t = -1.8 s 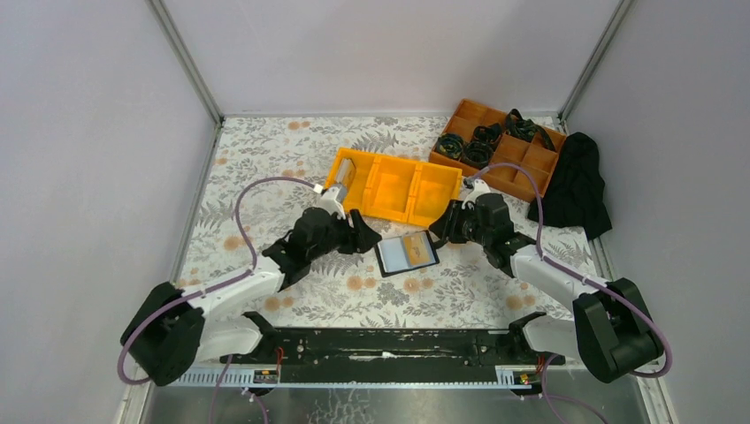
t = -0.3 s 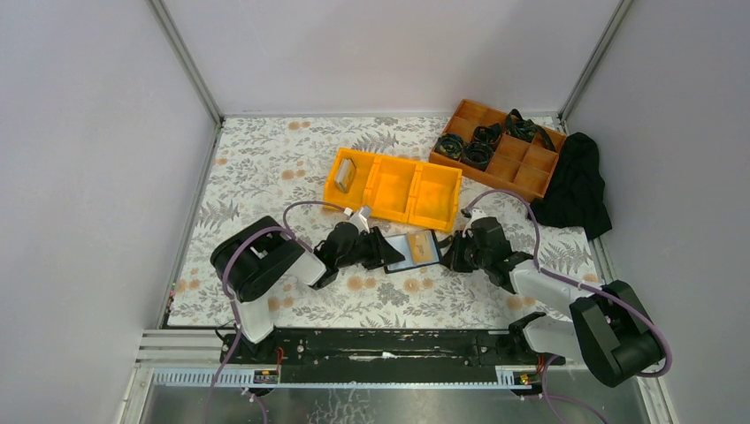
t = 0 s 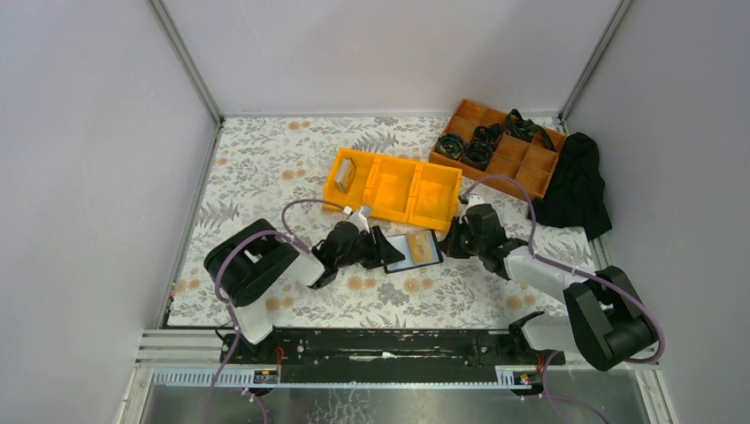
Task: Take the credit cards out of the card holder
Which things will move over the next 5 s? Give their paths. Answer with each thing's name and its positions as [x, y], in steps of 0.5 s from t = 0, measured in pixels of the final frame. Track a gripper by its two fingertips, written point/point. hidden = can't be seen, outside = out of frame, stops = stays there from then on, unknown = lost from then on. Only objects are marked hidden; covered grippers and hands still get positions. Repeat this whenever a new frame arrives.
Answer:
black card holder: [413, 251] [410, 251] [409, 251] [408, 251] [407, 252] [406, 253] [403, 252] [403, 252] [398, 253] [392, 256] [387, 259]
orange credit card: [420, 247] [418, 247] [417, 247] [417, 248] [417, 248] [416, 248] [413, 247] [411, 247] [406, 249] [399, 252] [393, 255]
robot's left gripper: [397, 258]/[404, 255] [400, 254]/[409, 251] [405, 253]/[414, 250] [410, 253]/[417, 250] [414, 252]/[420, 248] [415, 254]/[420, 251] [417, 253]/[422, 249] [419, 252]/[424, 249] [412, 254]/[416, 250] [405, 257]/[409, 254] [396, 261]/[398, 258]
robot's right gripper: [440, 245]/[440, 245] [438, 247]/[438, 247] [437, 249]/[437, 249] [435, 249]/[435, 249] [434, 248]/[434, 248] [432, 247]/[432, 247] [429, 247]/[429, 247] [428, 246]/[428, 246] [425, 248]/[425, 248] [426, 250]/[426, 250] [431, 249]/[431, 249]

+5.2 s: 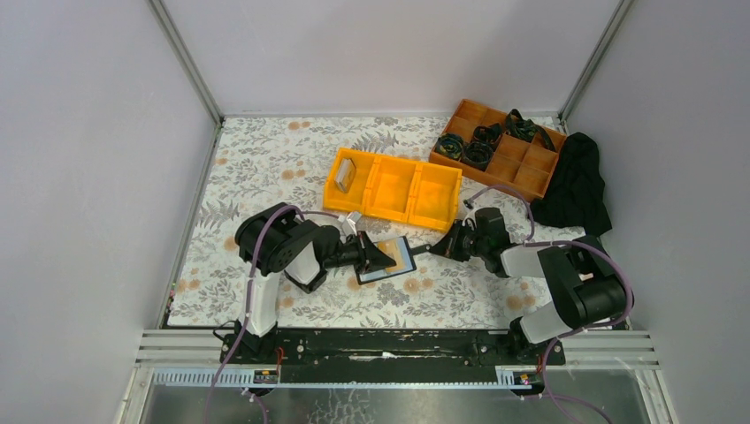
orange credit card: [390, 257] [391, 257] [390, 256] [386, 256] [381, 256] [376, 257] [374, 248] [376, 240] [386, 238] [393, 237] [393, 235]
robot's left gripper: [395, 262]/[395, 261] [397, 261]/[397, 261] [396, 261]/[396, 260] [389, 262]/[391, 261] [381, 265]/[383, 263] [377, 265]/[377, 265] [369, 255]/[369, 255] [376, 250]/[376, 250] [384, 248]/[384, 248] [390, 246]/[390, 246] [388, 239]/[389, 240]
robot's right gripper: [431, 249]/[431, 249] [415, 255]/[415, 255] [408, 252]/[408, 252] [412, 249]/[412, 249] [413, 249]/[413, 249] [413, 248]/[413, 248] [411, 247]/[411, 247] [405, 228]/[413, 225] [398, 227]/[402, 224] stops

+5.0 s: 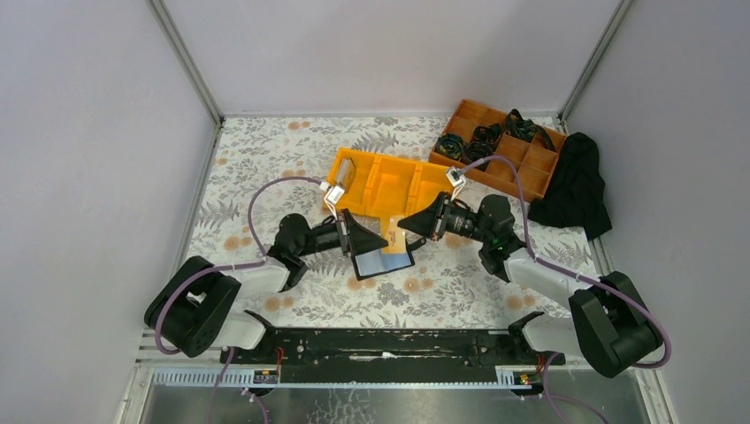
orange credit card: [393, 235] [392, 236] [391, 238] [390, 238] [390, 233] [394, 194] [360, 159] [348, 155] [349, 171] [349, 177] [349, 177]
robot's left gripper: [388, 240]/[389, 241] [388, 239]/[388, 239] [385, 243]/[385, 243] [383, 240]/[383, 240] [382, 238]/[382, 238] [384, 209]/[384, 209] [348, 156]/[348, 156] [341, 160]/[341, 160] [344, 164]/[344, 164] stops
robot's right gripper: [399, 224]/[399, 224] [398, 225]/[398, 225] [398, 227]/[398, 227] [398, 227]/[398, 227] [399, 227]/[399, 227] [405, 221]/[412, 217] [425, 210]/[439, 208] [429, 214]/[445, 212] stops

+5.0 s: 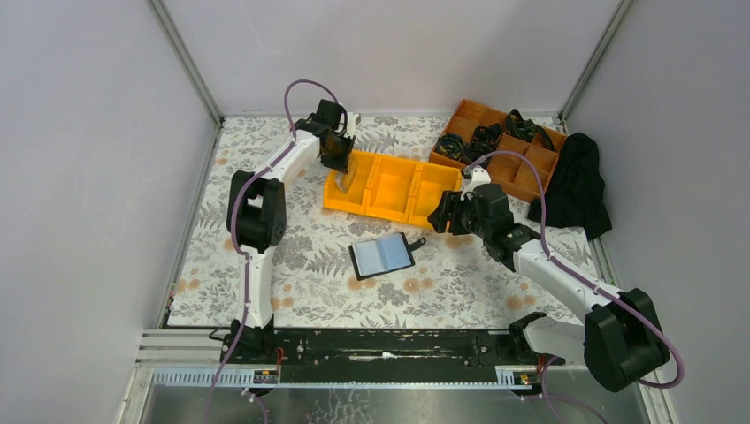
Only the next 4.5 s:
black card holder: [382, 257] [382, 257] [382, 257] [382, 257] [382, 257] [382, 257] [382, 257] [382, 257] [399, 249] [408, 248]
robot's left gripper: [344, 169]/[344, 169] [343, 170]/[344, 170] [342, 170]/[344, 170] [342, 167]/[344, 167] [335, 153]/[335, 153] [368, 243]/[368, 243] [334, 221]/[363, 229] [338, 225]/[367, 231] stops
robot's right gripper: [428, 217]/[447, 215] [428, 217]/[447, 215] [428, 218]/[447, 215] [427, 219]/[447, 216] [427, 221]/[443, 219] [422, 234]/[422, 234] [413, 241]/[427, 237] [417, 243]/[420, 242] [434, 234]/[434, 234] [434, 229]/[457, 228]

